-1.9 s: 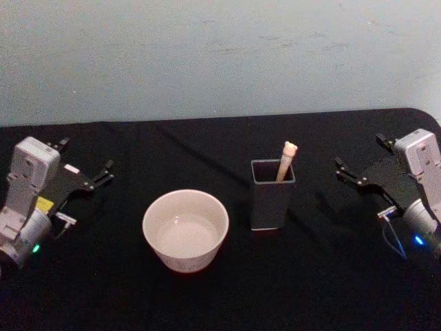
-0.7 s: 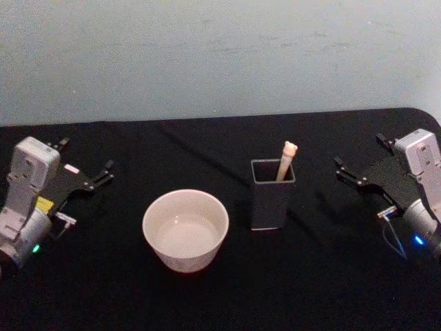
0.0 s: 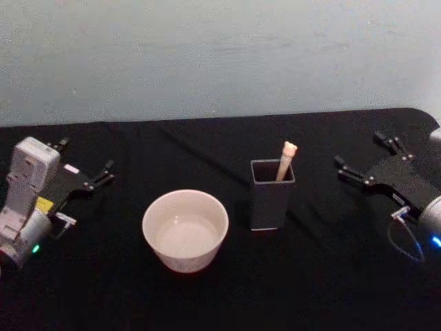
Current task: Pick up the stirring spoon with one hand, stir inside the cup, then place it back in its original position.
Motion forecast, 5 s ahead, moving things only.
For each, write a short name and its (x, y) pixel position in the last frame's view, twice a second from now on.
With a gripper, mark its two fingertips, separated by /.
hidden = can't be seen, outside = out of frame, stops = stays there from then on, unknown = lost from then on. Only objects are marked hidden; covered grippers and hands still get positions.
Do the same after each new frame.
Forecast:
metal spoon with cream handle: (280, 183) (280, 183) (280, 183) (280, 183) (280, 183) (280, 183) (280, 183) (281, 182) (282, 181) (282, 180) (288, 150)
robot's right gripper: (339, 159)/(378, 137) (303, 175)/(334, 152) (280, 169)/(310, 147) (273, 163)/(303, 142) (274, 155)/(305, 136) (274, 155)/(305, 135) (277, 153)/(301, 137) (285, 148)/(295, 142) (287, 148)/(294, 143) (287, 146)/(294, 142) (298, 118)/(305, 114)

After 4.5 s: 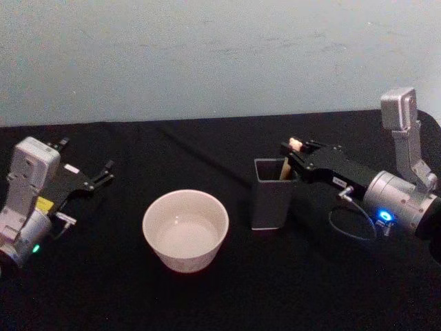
metal spoon with cream handle: (282, 180) (288, 150) (294, 119) (272, 117) (240, 143) (224, 181) (206, 205) (186, 219) (175, 206) (185, 208) (200, 214)
robot's right gripper: (287, 146)/(294, 142) (298, 118)/(305, 114) (316, 74)/(323, 71) (292, 65)/(299, 62) (244, 103)/(251, 99) (221, 148)/(227, 141) (208, 172)/(214, 164) (182, 189)/(187, 180) (166, 174)/(172, 166) (189, 151)/(195, 144) (217, 165)/(223, 158)

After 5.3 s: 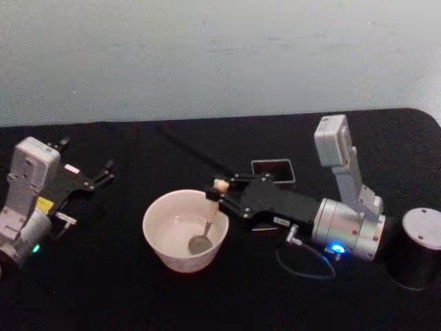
metal spoon with cream handle: (209, 219) (190, 212) (178, 203) (198, 187) (210, 202) (190, 210) (184, 210) (201, 199) (207, 205) (192, 224) (178, 212)
robot's right gripper: (211, 187)/(217, 179) (181, 197)/(187, 189) (173, 167)/(179, 160) (195, 151)/(202, 145) (210, 172)/(216, 165) (184, 189)/(190, 182) (172, 168)/(179, 161) (199, 149)/(205, 144) (208, 177)/(213, 171) (190, 194)/(195, 187) (169, 185)/(175, 178)

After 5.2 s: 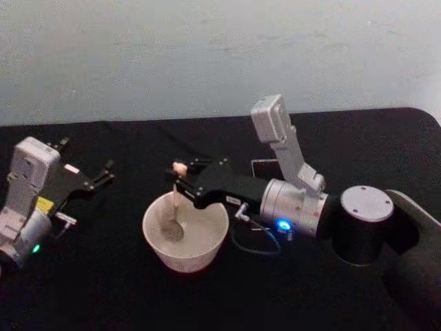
metal spoon with cream handle: (175, 203) (198, 191) (206, 207) (199, 208) (204, 189) (214, 167) (243, 130) (277, 116) (291, 129) (285, 155) (278, 175)
robot's right gripper: (171, 172)/(177, 166) (195, 153)/(202, 147) (208, 174)/(213, 167) (195, 172)/(201, 165) (197, 168)/(203, 161) (218, 127)/(225, 123) (254, 80)/(261, 77) (300, 68)/(307, 66) (307, 89)/(314, 87) (294, 117)/(300, 115) (285, 139)/(292, 136)

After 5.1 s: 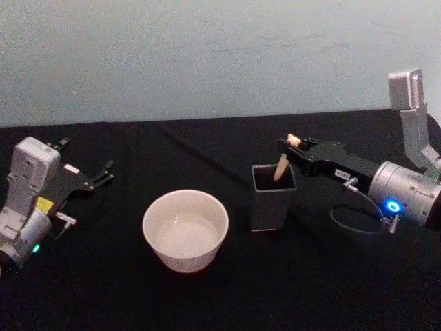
robot's right gripper: (284, 143)/(290, 140) (280, 153)/(287, 149) (280, 154)/(286, 151) (280, 154)/(286, 151) (277, 154)/(287, 149) (270, 158)/(293, 146) (268, 160)/(297, 145) (272, 141)/(305, 127) (309, 94)/(352, 83) (314, 156)/(355, 142) (316, 165)/(357, 152)

